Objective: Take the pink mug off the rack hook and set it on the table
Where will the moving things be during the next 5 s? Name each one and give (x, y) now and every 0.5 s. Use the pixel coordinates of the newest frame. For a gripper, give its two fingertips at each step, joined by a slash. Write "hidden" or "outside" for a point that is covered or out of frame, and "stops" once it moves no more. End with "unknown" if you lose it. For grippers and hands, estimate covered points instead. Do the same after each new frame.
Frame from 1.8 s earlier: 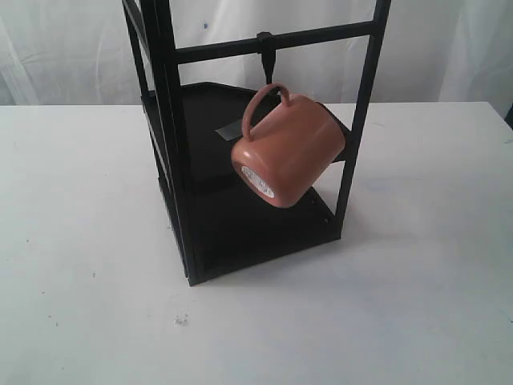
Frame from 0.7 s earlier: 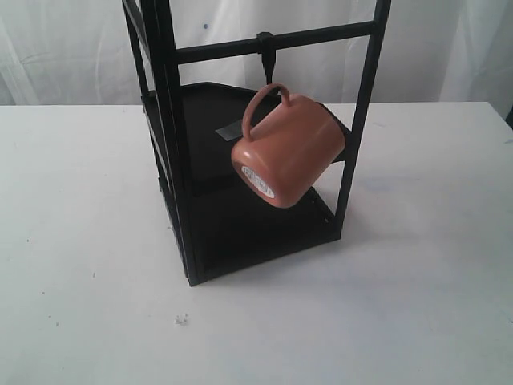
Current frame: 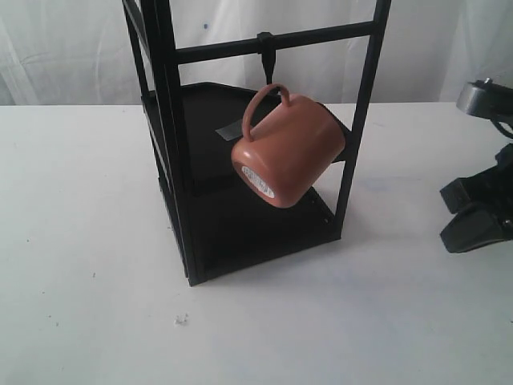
pink mug: (288, 148) (288, 148) (288, 148) (288, 148) (288, 148) (288, 148) (287, 148) (284, 151) (282, 151) (292, 138) (292, 131)
robot's right gripper: (450, 242)/(450, 242) (378, 199)/(378, 199) (326, 235)/(326, 235) (333, 232)/(333, 232) (385, 124)/(414, 107) (337, 127)/(365, 106) (305, 161)/(326, 137) (284, 166)/(301, 143) (276, 151)/(288, 139) (276, 145)/(279, 142) (273, 144)/(276, 141)

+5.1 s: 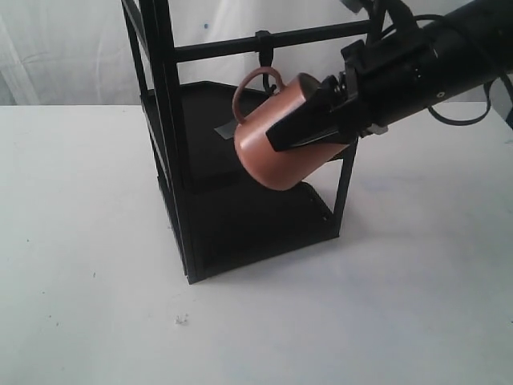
pink mug: (291, 130) (315, 118) (339, 105) (359, 84) (238, 197) (277, 257) (308, 311) (294, 293) (294, 271) (296, 259) (285, 275)
robot's right gripper: (274, 140)/(277, 137) (304, 145)/(308, 142) (329, 127)/(334, 125) (321, 94)/(327, 91) (183, 251)/(191, 239) (261, 296)/(264, 285) (284, 351)/(290, 343) (233, 300)/(241, 295) (269, 299)/(277, 294) (261, 274)/(268, 269) (259, 299)/(265, 293)

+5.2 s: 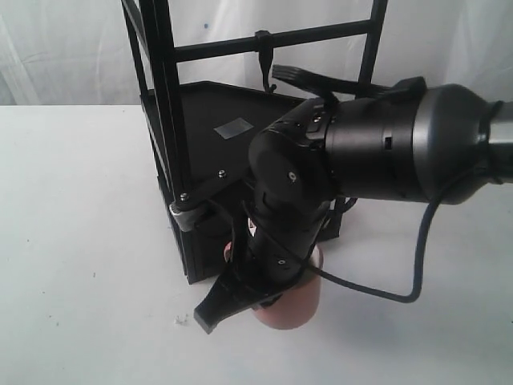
pink mug: (281, 281) (269, 306) (266, 301) (253, 291) (254, 299) (259, 304) (259, 302) stops
robot's right gripper: (252, 303)/(259, 297) (241, 329)/(247, 322) (239, 328)/(244, 321) (225, 318)/(231, 312) (230, 331)/(236, 326) (226, 339)/(242, 324) (238, 335)/(255, 318) (240, 266)/(257, 248) outside outside outside

